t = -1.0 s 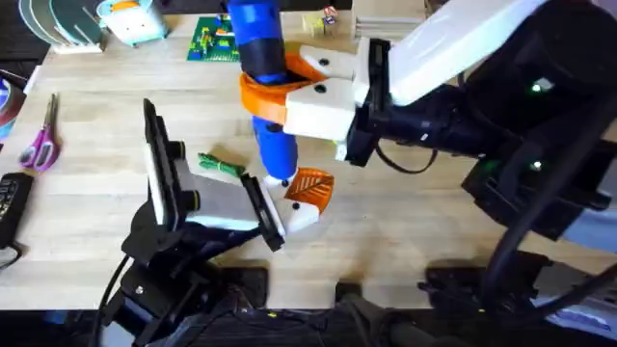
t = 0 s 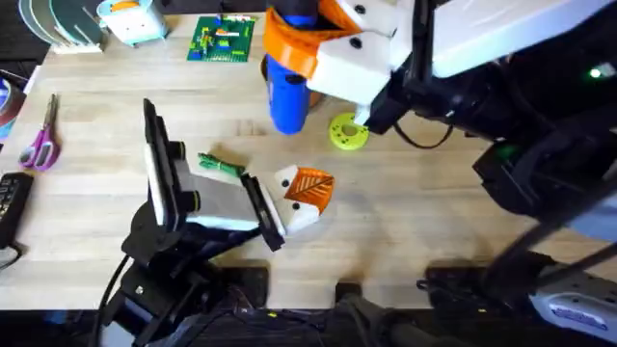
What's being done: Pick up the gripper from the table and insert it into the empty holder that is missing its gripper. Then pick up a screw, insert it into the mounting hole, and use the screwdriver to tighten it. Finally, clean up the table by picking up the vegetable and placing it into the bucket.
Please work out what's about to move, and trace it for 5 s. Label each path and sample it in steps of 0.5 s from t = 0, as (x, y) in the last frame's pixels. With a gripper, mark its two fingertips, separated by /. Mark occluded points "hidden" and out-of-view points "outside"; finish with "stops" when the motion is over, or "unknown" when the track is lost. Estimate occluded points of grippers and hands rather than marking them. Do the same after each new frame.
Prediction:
blue electric screwdriver: (291, 40) (415, 31) hidden hidden (401, 74) stops
left gripper: (333, 176)/(334, 180) (333, 176)/(334, 180) (333, 176)/(334, 180) (328, 170)/(339, 188) (320, 157)/(347, 199) (294, 141)/(334, 177) (243, 109)/(304, 120) (228, 87)/(297, 91) (205, 122)/(263, 103) (195, 160)/(241, 124) (201, 184)/(239, 144)
right gripper: (266, 25)/(297, 2) (393, 25)/(413, 9) (394, 63)/(404, 44) (388, 93)/(399, 59) (378, 91)/(404, 40) (371, 75)/(406, 27) (361, 77)/(400, 28) (367, 75)/(408, 27) (382, 76)/(432, 31) (389, 81)/(442, 37) (389, 87)/(440, 42)

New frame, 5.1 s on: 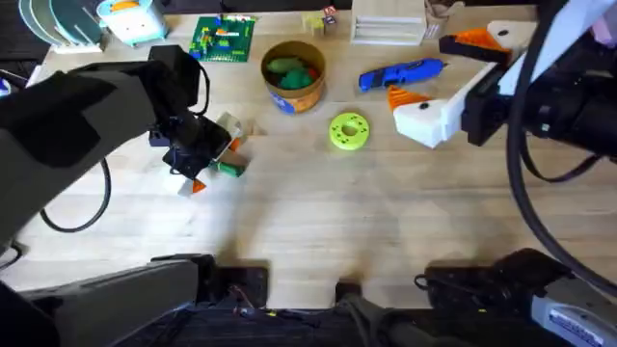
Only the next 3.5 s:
green toy vegetable bundle: (221, 165) (221, 165) (218, 107) (215, 49) (270, 46) (305, 48) (304, 55) (303, 60)
left gripper: (202, 189)/(238, 147) (207, 188)/(239, 153) (206, 119)/(228, 96) (205, 49)/(218, 40) (262, 44)/(275, 38) (299, 44)/(312, 39) (284, 52)/(325, 38) (273, 58)/(334, 36)

